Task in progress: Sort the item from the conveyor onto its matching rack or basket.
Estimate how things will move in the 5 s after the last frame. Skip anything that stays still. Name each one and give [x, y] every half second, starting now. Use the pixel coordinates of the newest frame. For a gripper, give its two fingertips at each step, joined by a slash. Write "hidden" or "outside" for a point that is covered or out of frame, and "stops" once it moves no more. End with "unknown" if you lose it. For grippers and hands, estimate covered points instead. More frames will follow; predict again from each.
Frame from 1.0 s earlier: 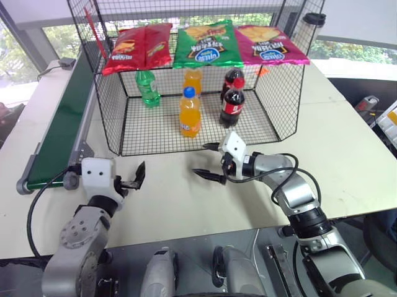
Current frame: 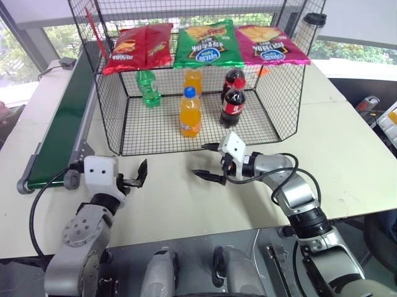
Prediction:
green soda bottle with yellow cap: hidden [3, 90] [77, 56] [70, 66] [62, 84] [52, 108] [38, 133] [27, 158] [20, 133] [94, 120] [134, 109]
left gripper: [110, 160]/[146, 158] [98, 154]/[135, 153] [60, 158]/[99, 154] [36, 161]/[76, 155] [22, 165]/[63, 158] [20, 169]/[61, 163] [20, 168]/[63, 163] [20, 160]/[55, 153] [11, 132]/[45, 124] [90, 124]/[122, 122] [128, 115]/[154, 114]
right gripper: [201, 147]/[192, 171] [197, 147]/[188, 173] [188, 144]/[181, 174] [188, 146]/[181, 176] [189, 147]/[181, 176] [190, 148]/[182, 176] [190, 148]/[183, 178] [191, 149]/[184, 178] [194, 148]/[186, 175] [203, 141]/[192, 165] [207, 137]/[195, 160]

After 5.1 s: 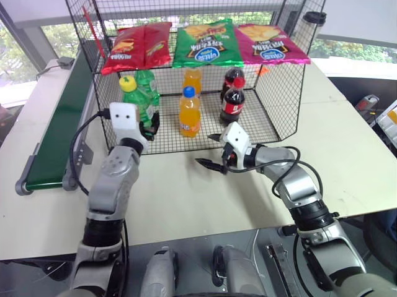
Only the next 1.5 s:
green soda bottle with yellow cap: [139, 106] [145, 112] [148, 116] [150, 118]

